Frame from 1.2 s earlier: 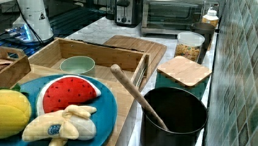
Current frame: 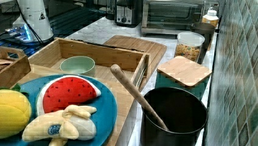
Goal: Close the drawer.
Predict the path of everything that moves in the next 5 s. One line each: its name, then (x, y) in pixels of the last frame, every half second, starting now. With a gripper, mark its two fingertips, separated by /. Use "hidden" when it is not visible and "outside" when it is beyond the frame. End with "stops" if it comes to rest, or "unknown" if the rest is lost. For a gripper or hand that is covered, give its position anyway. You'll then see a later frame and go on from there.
wooden drawer with black handle: (91, 63) (91, 63) (91, 63) (91, 63) (91, 63) (90, 64) (87, 66) (83, 71) (77, 77) (71, 83) (67, 88)
light green bowl: (77, 68) (77, 68) (77, 68) (77, 68) (77, 68) (76, 69) (73, 72) (69, 76) hidden hidden hidden
robot gripper: outside outside outside outside (115, 49)/(117, 48) (109, 50)/(111, 48) (104, 52)/(106, 50) (100, 56)/(102, 54) (94, 63)/(96, 61) (89, 70)/(91, 68) (85, 76)/(87, 73)

